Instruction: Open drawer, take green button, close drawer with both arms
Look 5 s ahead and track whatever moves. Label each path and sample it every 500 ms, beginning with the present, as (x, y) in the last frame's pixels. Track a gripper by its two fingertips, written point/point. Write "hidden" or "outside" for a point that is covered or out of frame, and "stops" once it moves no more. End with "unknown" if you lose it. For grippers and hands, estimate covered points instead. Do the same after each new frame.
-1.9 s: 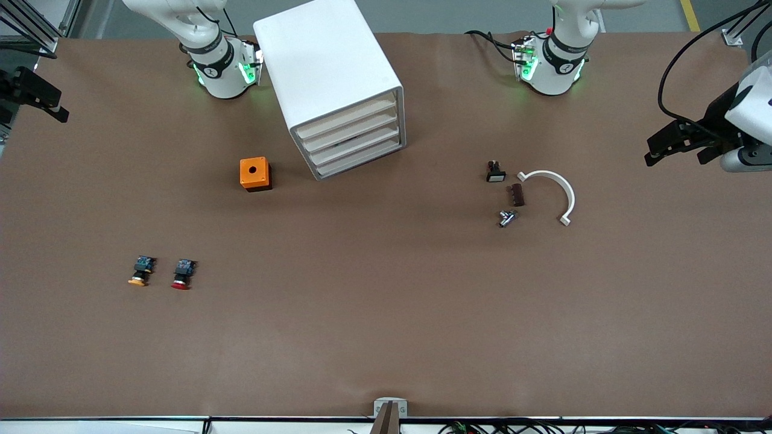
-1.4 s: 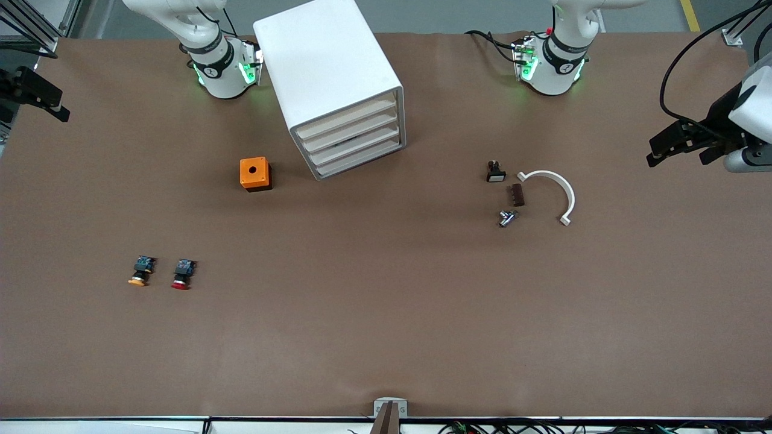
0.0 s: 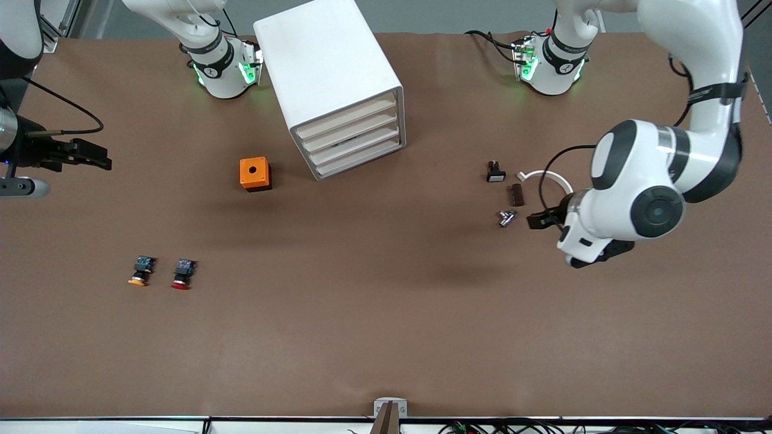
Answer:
white drawer: (345, 130) (345, 130) (345, 130) (345, 130) (345, 130) (345, 130) (345, 130) (345, 130) (347, 133) (357, 151) (363, 165)
green push button: hidden hidden hidden hidden hidden hidden hidden hidden hidden (358, 160) (365, 174)
robot's left gripper: (536, 217)/(572, 205) (467, 226)/(491, 199) (431, 219)/(440, 189) (401, 192)/(404, 167) (385, 166)/(386, 146) (383, 151)/(384, 135) (380, 137)/(380, 127) (378, 127)/(378, 123) (380, 131)/(380, 128) (393, 153)/(393, 150) (404, 170)/(404, 167)
robot's right gripper: (63, 167)/(109, 165) (58, 181)/(103, 181) (69, 178)/(112, 185) (98, 173)/(139, 188) (103, 171)/(143, 188) (106, 170)/(146, 188) (125, 169)/(164, 187) (177, 177)/(212, 199) (227, 194)/(258, 218) (270, 193)/(296, 219) (333, 177)/(356, 202)

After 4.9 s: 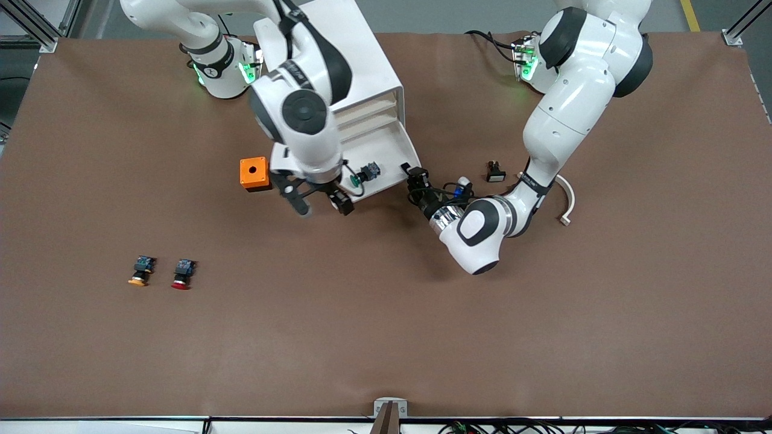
green push button: (364, 174) (366, 176) (367, 177) (367, 177) (341, 193) (295, 220) (249, 248) (227, 263) (225, 267) stops
robot's left gripper: (403, 167)/(403, 164) (406, 175)/(406, 168) (404, 194)/(410, 170) (407, 215)/(419, 187) (418, 234)/(436, 205) (414, 252)/(435, 225) (413, 256)/(436, 230) (404, 250)/(431, 230) (385, 234)/(414, 219) (375, 214)/(404, 202) (363, 195)/(391, 183)
robot's right gripper: (319, 182)/(342, 209) (354, 168)/(376, 192) (358, 166)/(380, 188) (359, 163)/(381, 185) (367, 171)/(378, 181) (357, 177)/(368, 186) (263, 226)/(279, 231) (213, 256)/(228, 256) (212, 259)/(227, 259) (218, 260)/(232, 260) (219, 261)/(233, 261)

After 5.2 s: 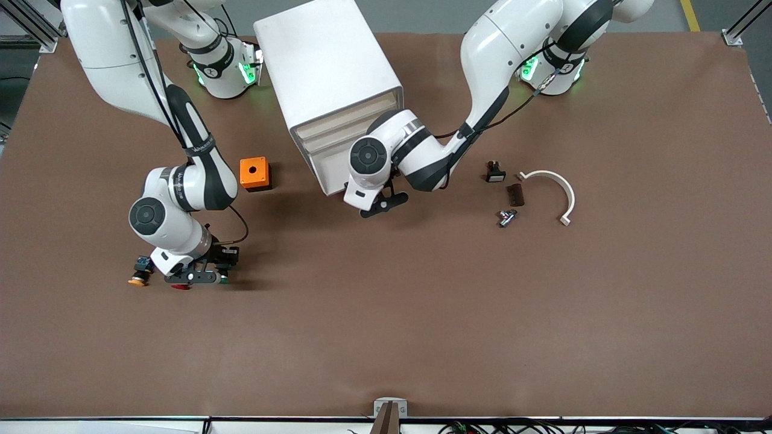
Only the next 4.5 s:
white drawer: (357, 152) (347, 135) stops
robot's left gripper: (357, 188)/(386, 177) (347, 172)/(374, 159) (342, 162)/(369, 148) (340, 163)/(366, 148) (349, 199)/(376, 183) (420, 196)/(459, 185) (527, 191)/(570, 185) (586, 186)/(630, 185) (616, 171)/(660, 172) (645, 168)/(692, 168)
robot's right gripper: (219, 262)/(233, 262) (208, 267)/(238, 266) (183, 261)/(216, 259) (131, 228)/(170, 226) (66, 193)/(109, 194) (53, 192)/(98, 192) (34, 170)/(83, 169) (30, 159)/(79, 158) (24, 157)/(73, 156) (23, 142)/(72, 140)

